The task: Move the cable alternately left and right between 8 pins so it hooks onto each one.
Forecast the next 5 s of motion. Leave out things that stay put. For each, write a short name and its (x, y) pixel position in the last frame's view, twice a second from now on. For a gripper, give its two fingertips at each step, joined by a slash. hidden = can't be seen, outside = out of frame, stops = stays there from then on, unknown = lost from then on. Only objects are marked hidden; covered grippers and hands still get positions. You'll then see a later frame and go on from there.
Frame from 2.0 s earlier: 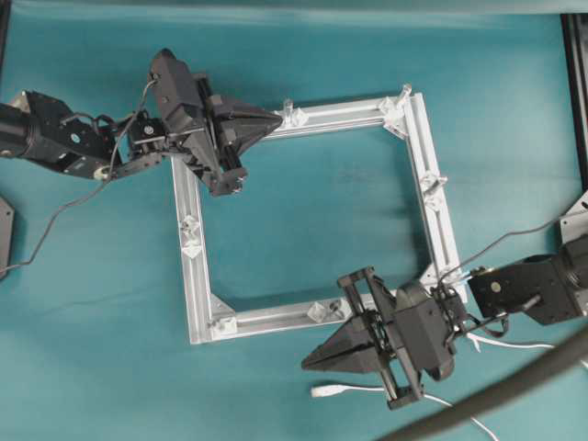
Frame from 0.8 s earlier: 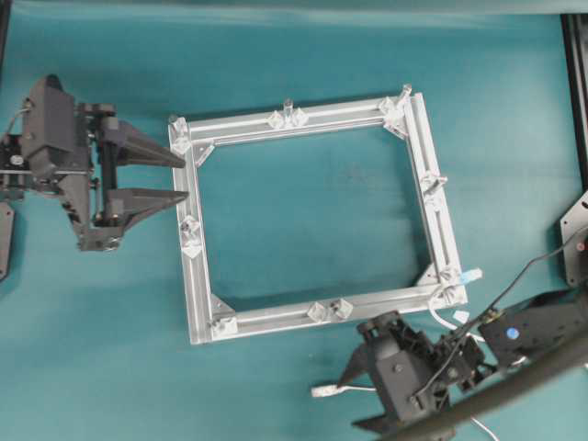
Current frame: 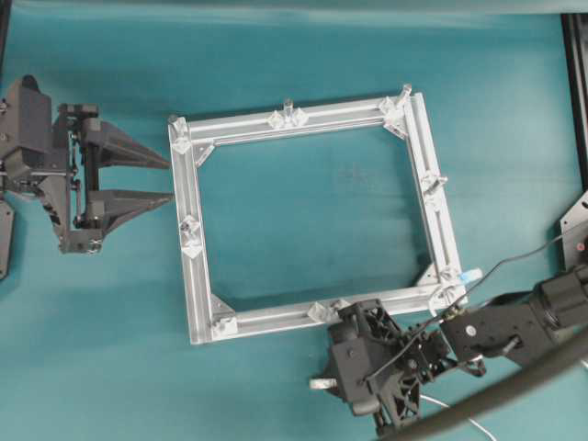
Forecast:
white cable: (482, 386) (483, 386) (475, 371) (467, 357) (462, 362) (452, 367) (433, 365) (418, 357) (406, 346) (384, 329) (367, 317)
left gripper: (170, 166)/(174, 197) (166, 168)/(169, 198) (166, 169)/(169, 200) (165, 171)/(168, 202) (163, 175)/(166, 207) (163, 195)/(163, 228) (119, 204)/(116, 238) (87, 211)/(83, 244) (81, 215)/(76, 247) stops
right gripper: (322, 379)/(325, 389) (334, 382)/(337, 392) (318, 313)/(319, 322) (301, 243)/(301, 253) (280, 302)/(280, 310) (264, 375)/(264, 382) (207, 388)/(207, 396) (172, 323)/(169, 330) (186, 265)/(180, 271) (194, 213)/(189, 219) (177, 175)/(172, 181)

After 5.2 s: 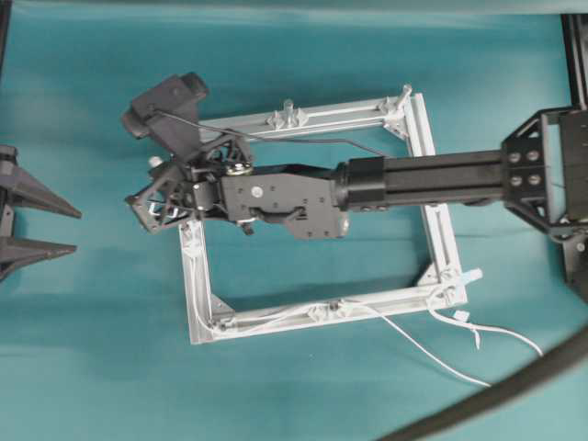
white cable: (364, 314) (341, 299) (335, 292) (332, 289) (327, 284) (321, 277) (315, 270) (311, 266) (302, 262) stops
left gripper: (81, 216)/(76, 248) (81, 216)/(76, 248) (81, 216)/(76, 249) (81, 216)/(76, 248) (81, 216)/(76, 248) (81, 216)/(76, 248) (81, 218)/(76, 250) (81, 218)/(76, 251) (77, 217)/(72, 250) (63, 212)/(57, 246) (63, 213)/(57, 246)
right gripper: (169, 167)/(164, 173) (144, 127)/(139, 133) (164, 93)/(159, 98) (178, 94)/(173, 99) (195, 100)/(191, 106) (215, 107)/(210, 113) (238, 131)/(234, 136) (248, 156)/(243, 161) (245, 197)/(241, 202) (236, 199)/(232, 204) (233, 201)/(228, 207)

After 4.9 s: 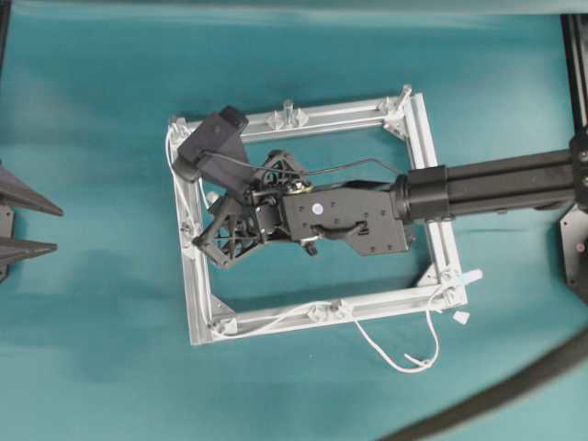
white cable: (299, 262) (291, 256) (287, 246) (283, 235) (284, 224) (285, 218) (286, 215) (289, 212) stops
right gripper: (223, 201)/(219, 207) (282, 200)/(278, 206) (332, 169)/(327, 175) (380, 134)/(376, 141) (399, 103)/(396, 111) (392, 80)/(391, 88) (385, 62)/(384, 70) (398, 58)/(396, 66) (414, 68)/(410, 77) (417, 73)/(413, 81) (421, 78)/(415, 85)

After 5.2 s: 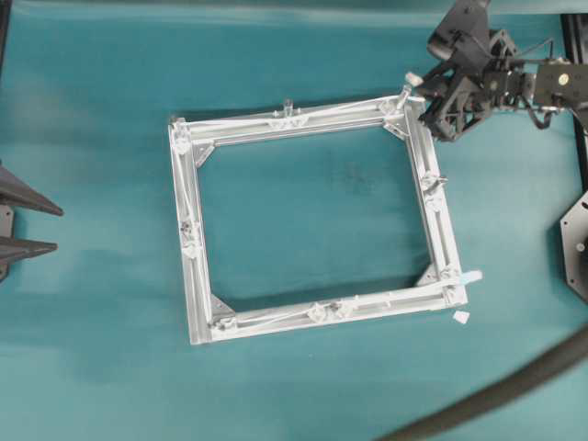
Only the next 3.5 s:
right gripper: (422, 80)/(416, 86) (423, 87)/(419, 94) (427, 93)/(424, 100) (430, 99)/(429, 107) (431, 100)/(430, 107) (433, 92)/(432, 105) (434, 76)/(435, 99) (435, 70)/(437, 95)

